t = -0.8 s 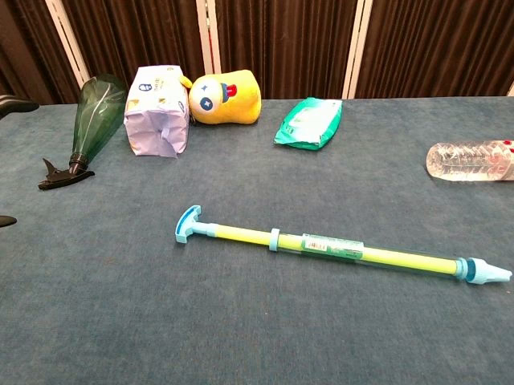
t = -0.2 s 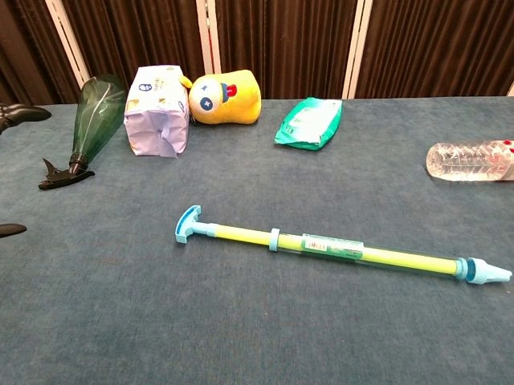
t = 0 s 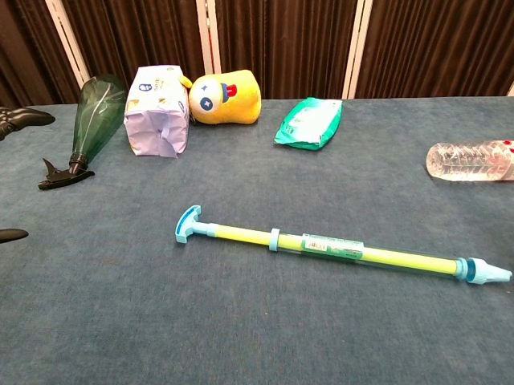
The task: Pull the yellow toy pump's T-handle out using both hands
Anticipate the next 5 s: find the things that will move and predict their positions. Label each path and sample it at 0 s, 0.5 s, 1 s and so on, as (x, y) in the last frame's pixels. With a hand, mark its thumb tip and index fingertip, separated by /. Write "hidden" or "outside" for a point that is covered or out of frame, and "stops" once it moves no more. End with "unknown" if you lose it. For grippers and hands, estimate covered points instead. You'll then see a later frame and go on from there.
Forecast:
yellow toy pump with blue T-handle: (342, 249) (342, 249) (342, 249) (342, 252) (346, 248) (349, 248) (351, 250) (346, 246) (349, 234) (358, 213) (370, 189)
left robot hand: (28, 233)/(55, 120) (21, 236)/(50, 119) (21, 237)/(51, 124) (22, 236)/(50, 124) (20, 233)/(47, 121) (22, 236)/(50, 128) (95, 211)/(112, 170) (195, 240)/(205, 193) (227, 235)/(227, 214) (222, 212)/(220, 200) (205, 192)/(202, 180)
right robot hand: outside (461, 284)/(455, 249) (434, 270)/(432, 240) (434, 276)/(431, 247) (438, 277)/(444, 254) (439, 278)/(447, 257) (443, 282)/(449, 259) (437, 274)/(443, 250) (441, 255)/(448, 231) (460, 232)/(467, 210) (487, 205)/(496, 182)

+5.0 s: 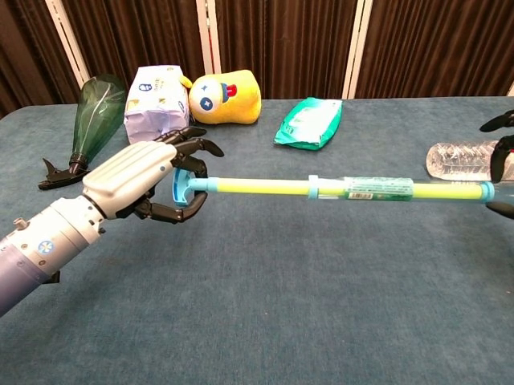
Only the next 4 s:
yellow toy pump with blue T-handle: (370, 189) (381, 172) (387, 156) (384, 143) (387, 138) (389, 136) (389, 171) (390, 209) (390, 209)
left robot hand: (205, 192)/(202, 180) (192, 185)/(189, 171) (172, 175)/(168, 159) (150, 169)/(145, 154) (142, 171)/(137, 155) (140, 170)/(134, 154) (142, 191)/(148, 123) (133, 200)/(145, 98) (56, 230)/(84, 132)

